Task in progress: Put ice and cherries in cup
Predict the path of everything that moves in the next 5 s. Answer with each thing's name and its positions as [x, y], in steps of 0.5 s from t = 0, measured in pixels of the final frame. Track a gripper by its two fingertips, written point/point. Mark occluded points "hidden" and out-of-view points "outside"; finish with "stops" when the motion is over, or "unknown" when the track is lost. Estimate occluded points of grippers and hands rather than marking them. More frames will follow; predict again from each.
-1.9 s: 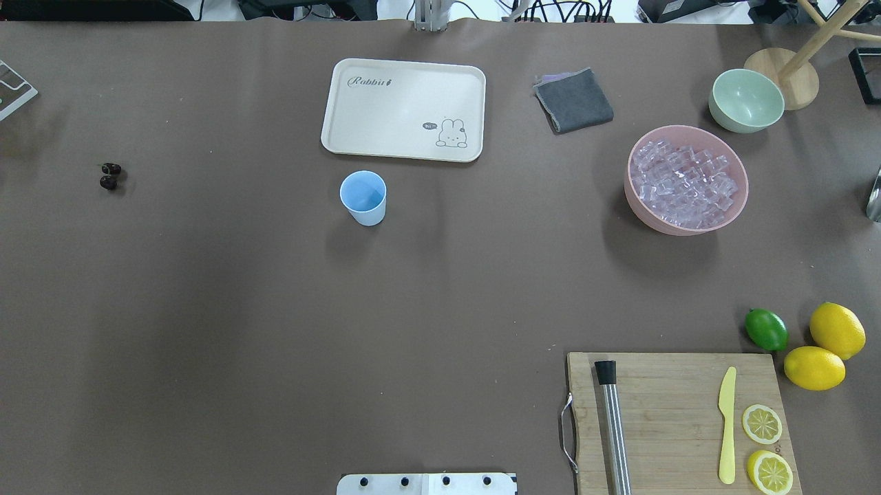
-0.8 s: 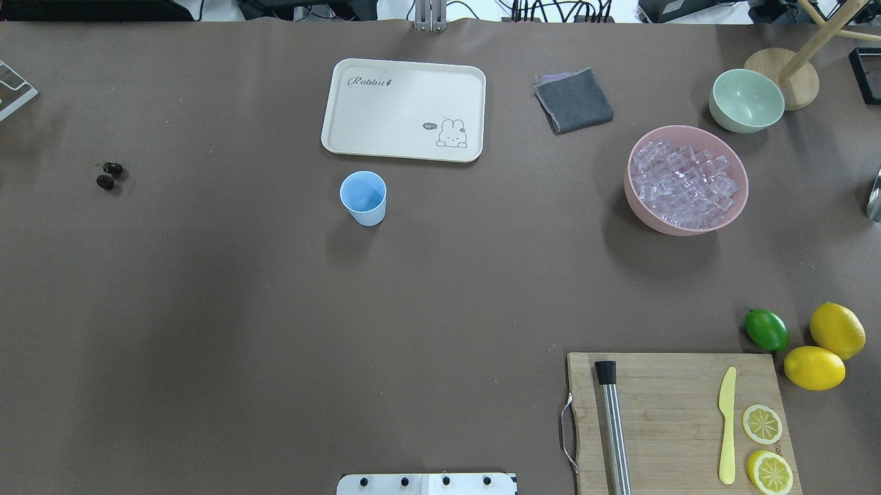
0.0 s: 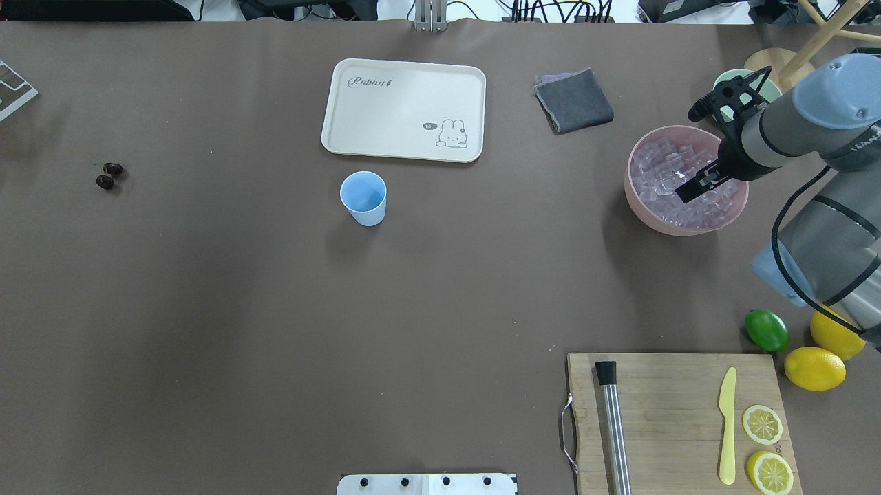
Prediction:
clear ice cube: [687, 209] [687, 209] [687, 209] [687, 209] [687, 209] [687, 209] [685, 206] [674, 188] [663, 169] [602, 132] hidden
robot's right gripper: [681, 193]/[721, 167] [675, 177]/[726, 159] [707, 188]/[748, 158] [699, 201]/[733, 172] [700, 203]/[724, 181] [704, 195]/[728, 171] [708, 193]/[729, 172] [712, 184]/[722, 174] [704, 171]/[715, 161] [598, 128]/[612, 122] [432, 138]/[446, 138]

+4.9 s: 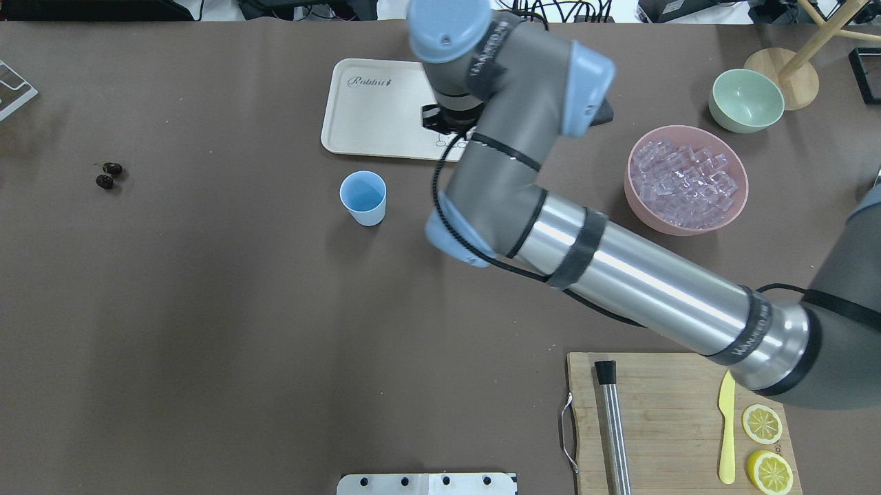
clear ice cube: hidden hidden [363, 187] [362, 202] stops
clear ice cube: [669, 191] [669, 191] [669, 191] [669, 191] hidden hidden [669, 191] [669, 191] [669, 191] [659, 180] [641, 161]
robot's right gripper: [475, 134]/[489, 132] [376, 150]/[390, 150] [362, 176]/[376, 175] [356, 183]/[374, 183] [443, 145]/[494, 141] [608, 146]/[653, 133] [646, 174]/[685, 160] [652, 183]/[682, 173] [660, 187]/[680, 182] [668, 192]/[681, 189] [593, 137]/[609, 135]

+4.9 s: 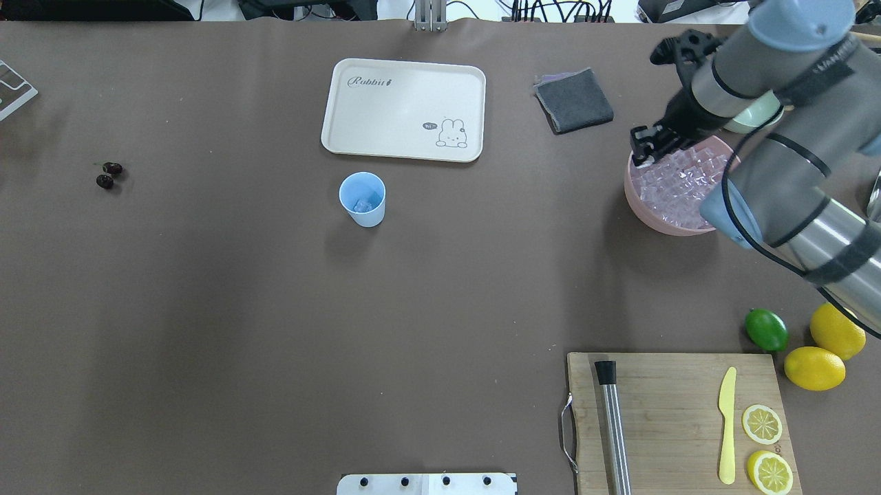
clear ice cube: [641, 161] hidden hidden hidden hidden [366, 205] stops
robot's right gripper: [631, 159]/[645, 157] [480, 127]/[497, 128] [358, 162]/[373, 163] [344, 175]/[365, 175] [403, 174]/[454, 169] [577, 175]/[629, 161] [656, 186]/[704, 166] [649, 178]/[691, 173] [645, 173]/[682, 180] [635, 178]/[670, 185] [640, 190]/[658, 193]

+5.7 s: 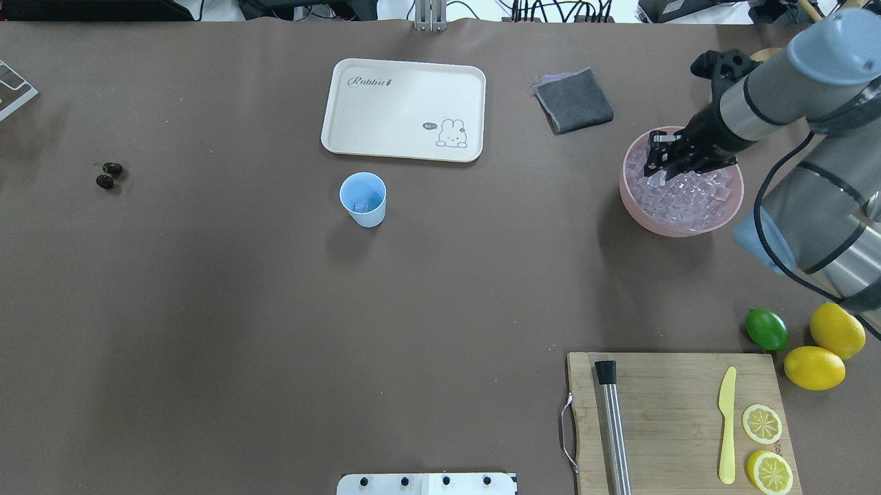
clear ice cube: [657, 177] [563, 153] [398, 162] [372, 180] [363, 193] stops
robot's left gripper: outside outside outside outside outside outside outside outside outside/[20, 173] [67, 161]/[105, 178] [87, 161]/[124, 178]
robot's right gripper: [644, 171]/[660, 174] [553, 147]/[570, 150] [386, 156]/[404, 161] [350, 173]/[367, 177] [357, 178]/[402, 186] [539, 150]/[594, 147] [801, 139]/[853, 125] outside outside outside outside

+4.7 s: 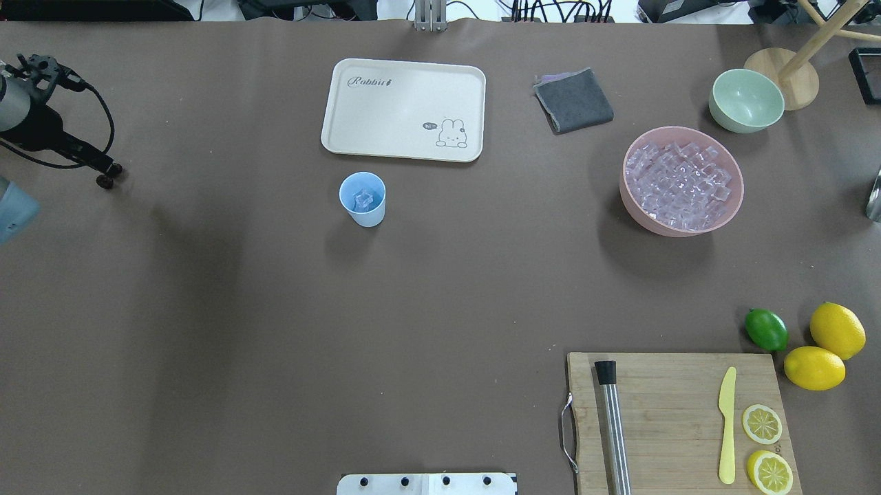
pair of dark cherries: [109, 176] [110, 177] [115, 179] [127, 163] [198, 136] [304, 159] [363, 184] [366, 190] [366, 192] [367, 198] [367, 203]
robot's left gripper: [77, 158]/[116, 176] [96, 169]/[130, 185] [97, 180]/[128, 192] [116, 174]/[127, 178] [194, 139]/[205, 139] [309, 169]/[321, 167] [360, 194]/[372, 192] [362, 199]/[374, 196] [334, 191]/[376, 183] [167, 132]/[221, 129] outside

